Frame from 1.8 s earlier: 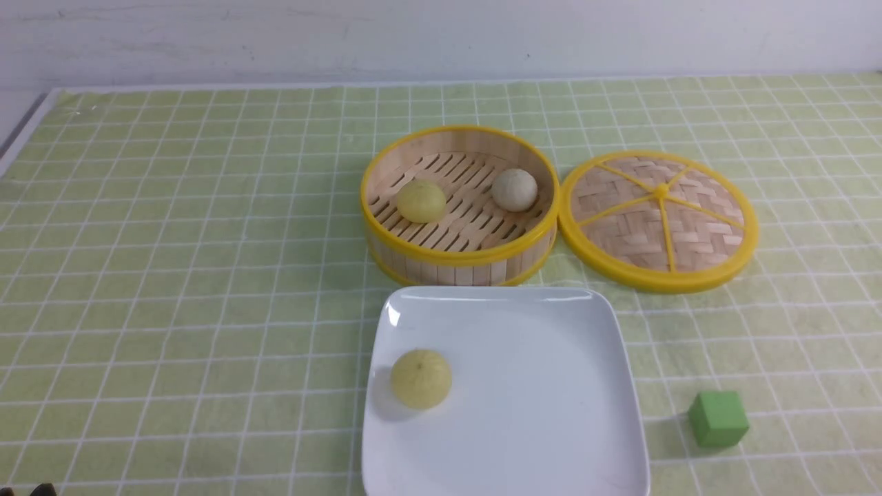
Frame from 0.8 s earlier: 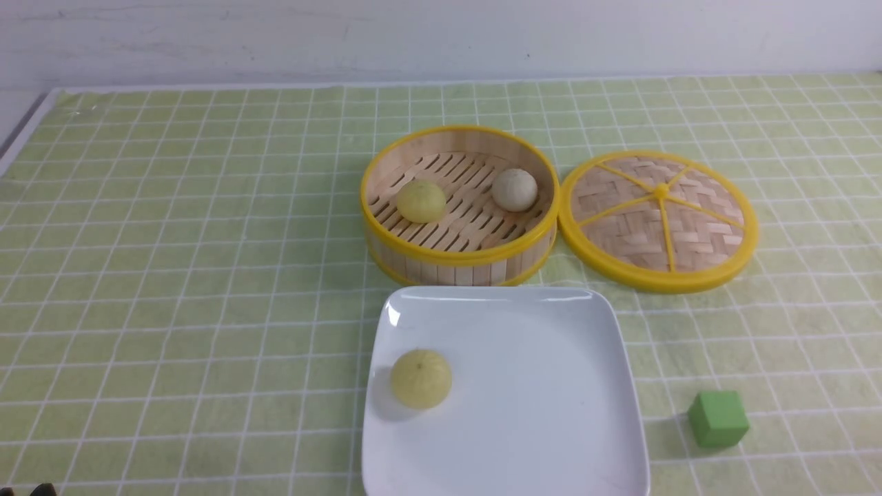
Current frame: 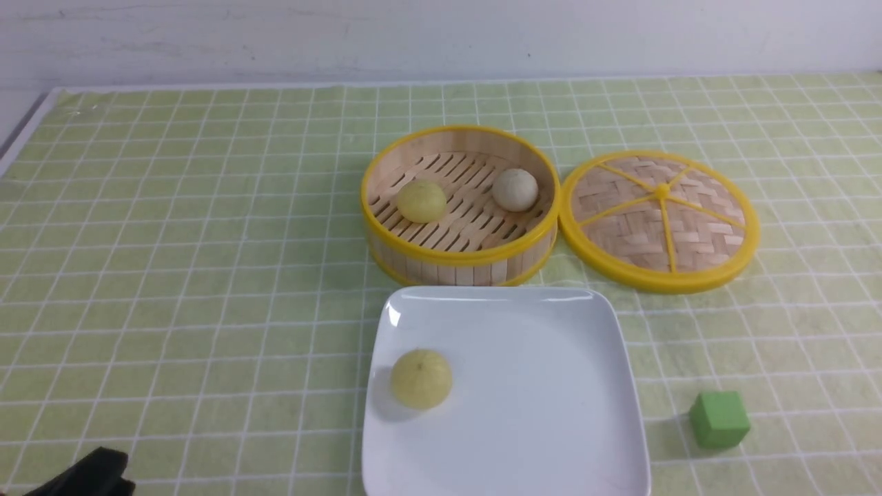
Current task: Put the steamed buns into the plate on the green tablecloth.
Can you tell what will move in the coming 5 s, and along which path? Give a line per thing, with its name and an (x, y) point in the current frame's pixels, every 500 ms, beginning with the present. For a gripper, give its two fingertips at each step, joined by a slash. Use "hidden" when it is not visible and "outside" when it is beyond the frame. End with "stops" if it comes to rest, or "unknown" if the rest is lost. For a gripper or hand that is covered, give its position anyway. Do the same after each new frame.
white steamed bun: (514, 190) (514, 190) (514, 190) (514, 190) (517, 189) (525, 180) (601, 164) (591, 291) (573, 339) (558, 358) (543, 378)
robot's left gripper: (122, 492)/(117, 466) (150, 446)/(150, 446) (196, 433)/(196, 433) (190, 413)/(199, 411) (178, 404)/(210, 396) (178, 403)/(210, 394) (169, 396)/(201, 388) (169, 391)/(198, 384) (169, 390)/(198, 383) (169, 385)/(198, 378) (214, 299)/(214, 299)
robot's right gripper: outside outside (707, 437)/(709, 437) (548, 236)/(566, 232) (493, 178)/(523, 167) (513, 180)/(516, 178) (603, 110)/(606, 108) (595, 305)/(599, 304) (523, 360)/(559, 345) (595, 302)/(623, 283) (833, 386)/(833, 385)

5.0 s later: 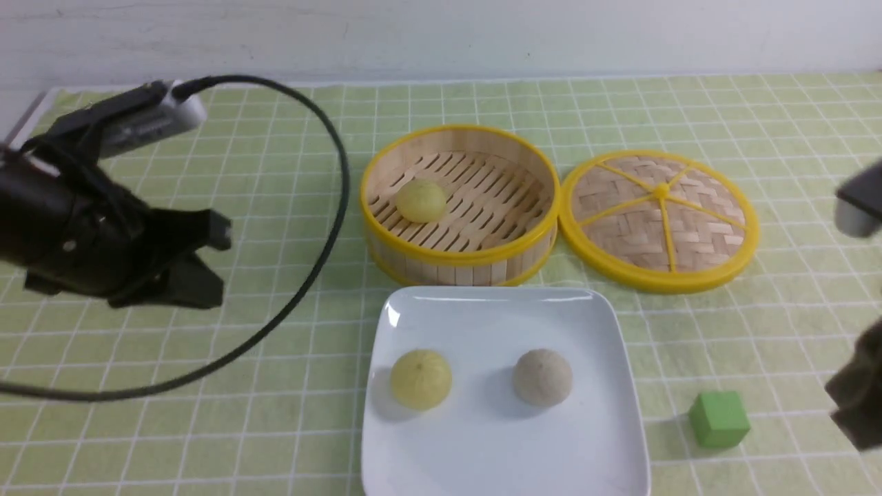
yellow steamed bun: (420, 201) (420, 201) (420, 201) (422, 201) (395, 40) (462, 325) (460, 332) stops
robot's left gripper: (214, 299)/(214, 299) (372, 163)/(392, 161) (396, 196)/(432, 192) (422, 199)/(424, 199) (388, 46)/(390, 46) (454, 320)/(462, 321) (435, 286)/(479, 291) (440, 258)/(456, 260) (442, 259)/(442, 259) (435, 253)/(437, 253) (417, 230)/(419, 231)
robot's right gripper: (833, 386)/(833, 385) (853, 457)/(853, 456) (849, 454)/(851, 452) (848, 453)/(851, 451) (848, 454)/(851, 451) (847, 455)/(852, 450) outside outside outside outside outside

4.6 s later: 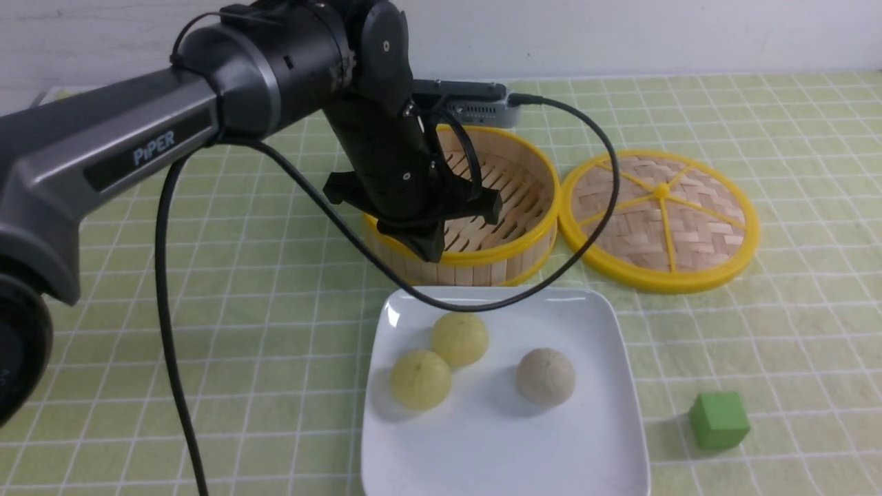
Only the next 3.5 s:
robot's left gripper: (435, 253)/(437, 253) (403, 207)/(405, 208) (260, 91)/(263, 92) (243, 325)/(245, 326) (237, 329)/(241, 330) (171, 364)/(177, 365) (28, 483)/(37, 482) outside

